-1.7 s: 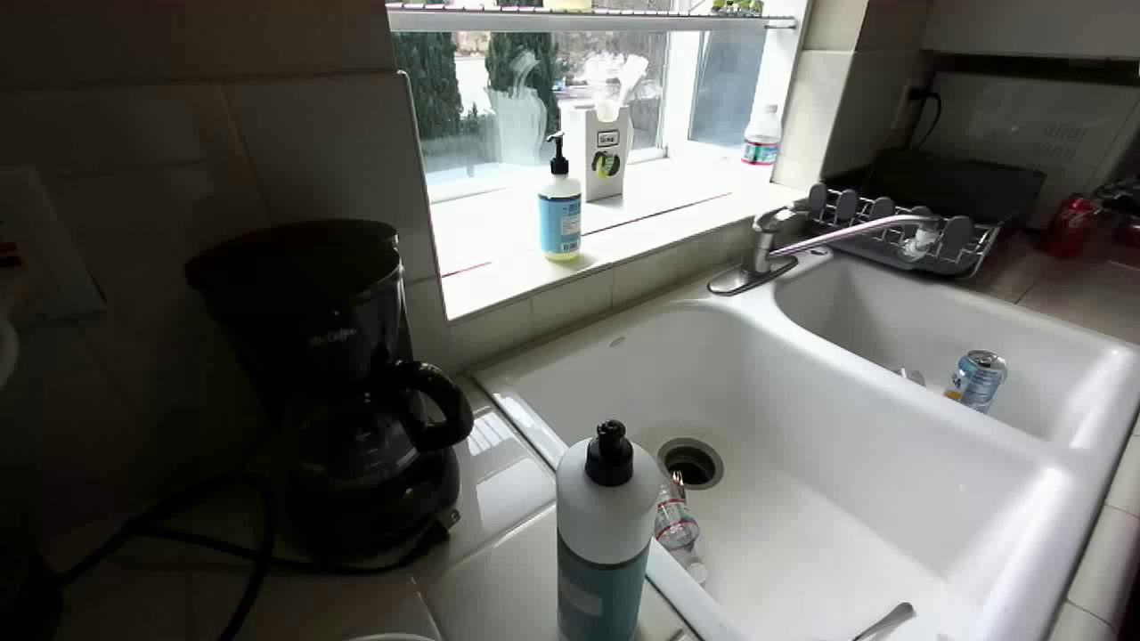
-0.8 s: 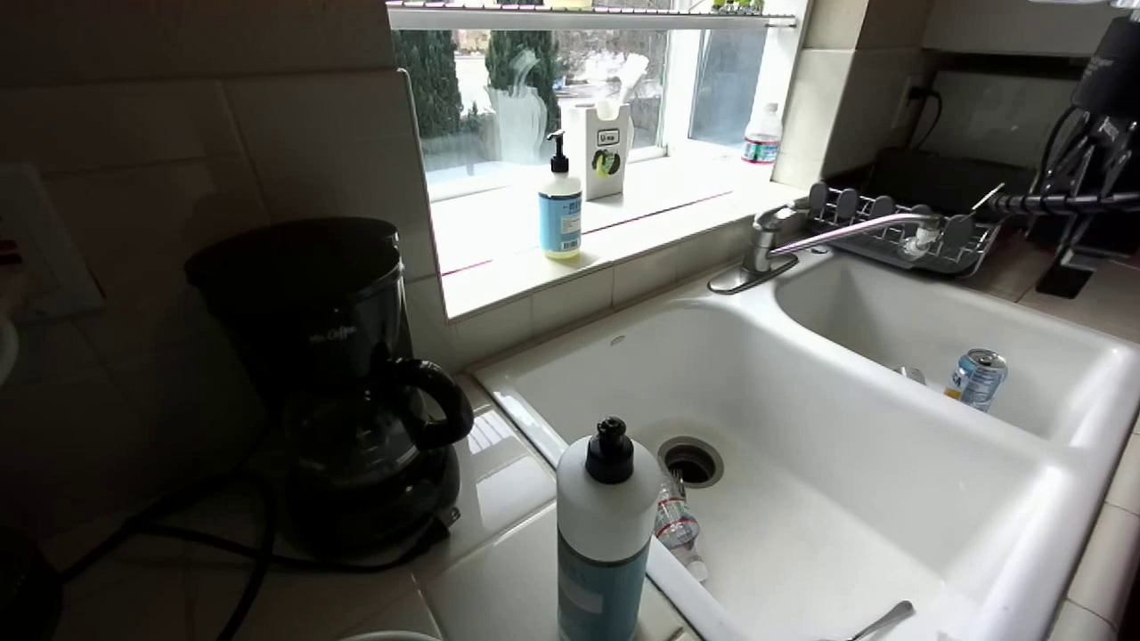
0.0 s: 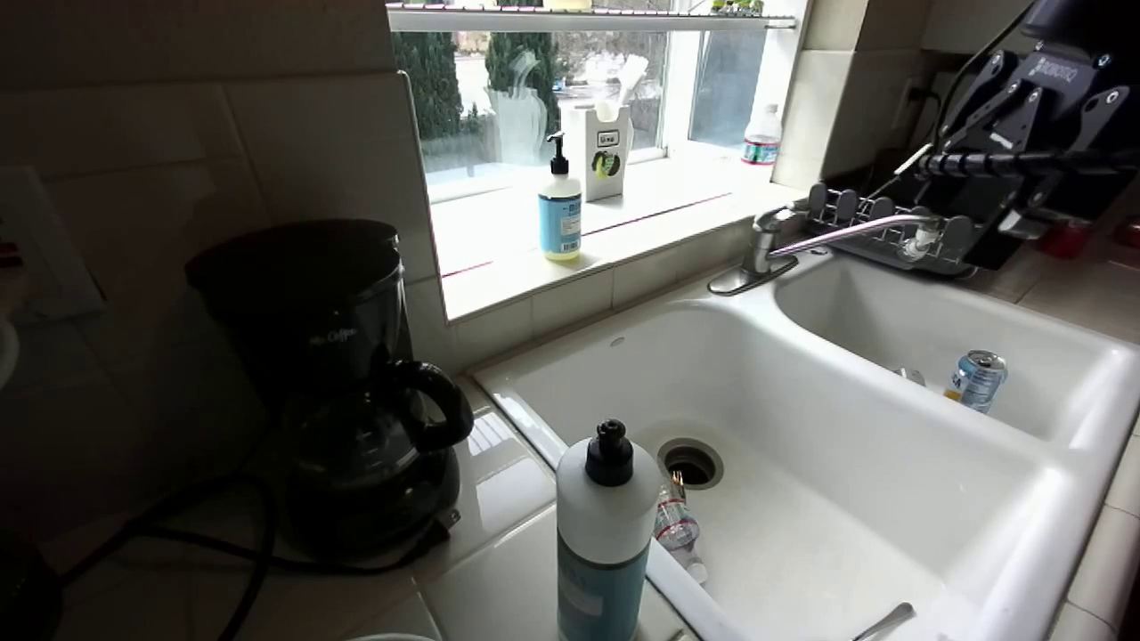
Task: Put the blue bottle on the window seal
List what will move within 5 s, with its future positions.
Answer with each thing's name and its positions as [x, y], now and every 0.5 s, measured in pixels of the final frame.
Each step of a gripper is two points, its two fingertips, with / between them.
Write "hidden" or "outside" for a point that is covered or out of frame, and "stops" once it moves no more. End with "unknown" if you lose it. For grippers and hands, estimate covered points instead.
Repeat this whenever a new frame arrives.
black two-finger gripper: [924, 205]/[981, 262] [751, 288]/[816, 370] [713, 338]/[801, 437] [686, 385]/[796, 501] [662, 404]/[745, 513] [632, 405]/[696, 507] [604, 418]/[648, 506] [589, 420]/[628, 501] [590, 434]/[622, 506] [593, 427]/[627, 503] [599, 424]/[634, 501]

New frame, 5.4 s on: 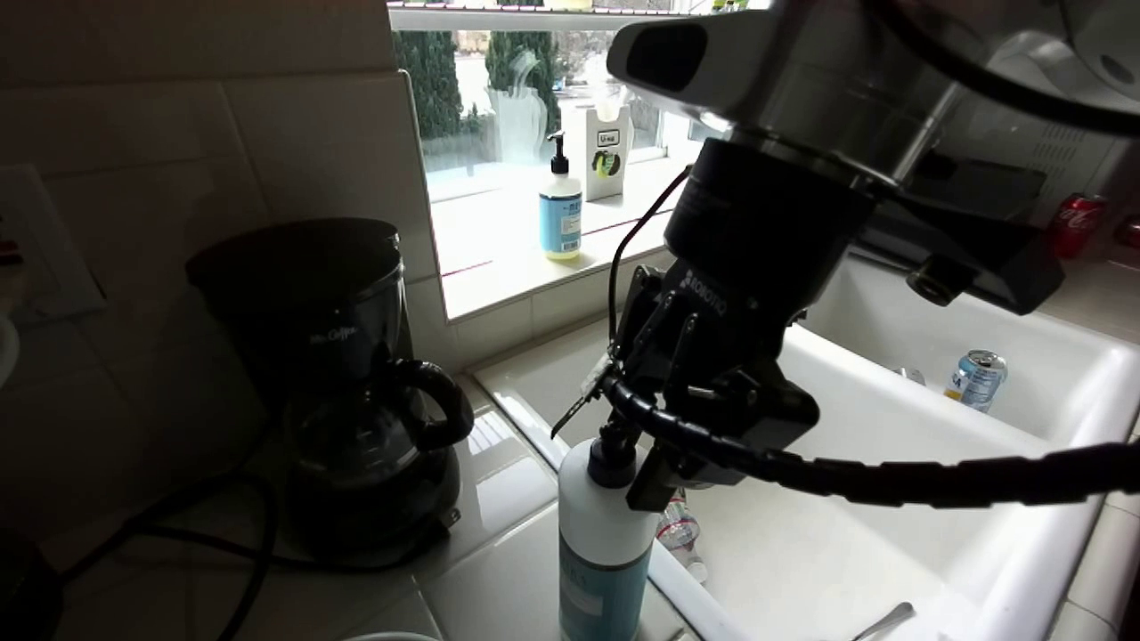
white soap bottle with blue label: [604, 548] [610, 535] [611, 532] [611, 529] [612, 518] [616, 482] [646, 405] [702, 293] [729, 250] [732, 246] [748, 199]
black two-finger gripper: [615, 443]/[643, 506] [616, 447]/[630, 476] [618, 444]/[633, 474] [620, 440]/[638, 474] [623, 427]/[643, 462] [630, 386]/[647, 417] [666, 304]/[682, 332] [731, 192]/[743, 217] [756, 156]/[767, 178] [759, 153]/[769, 176] [777, 112]/[786, 130]

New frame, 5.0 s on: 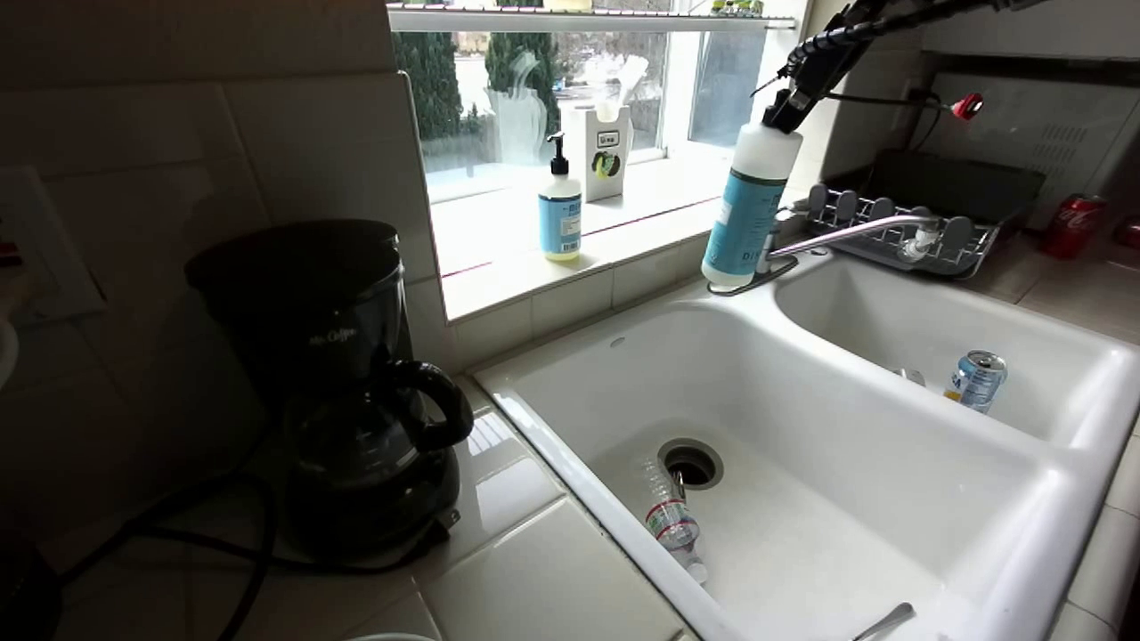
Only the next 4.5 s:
white soap bottle with blue label: [748, 199] [729, 175] [705, 162] [694, 167] [682, 172] [671, 176] stops
black two-finger gripper: [777, 112]/[786, 130] [748, 101]/[757, 115] [720, 94]/[729, 109] [706, 102]/[715, 115] [692, 110]/[702, 122] [678, 117]/[689, 128] [670, 116]/[692, 126] [669, 101]/[704, 104] [719, 89]/[758, 92] [794, 80]/[831, 88]

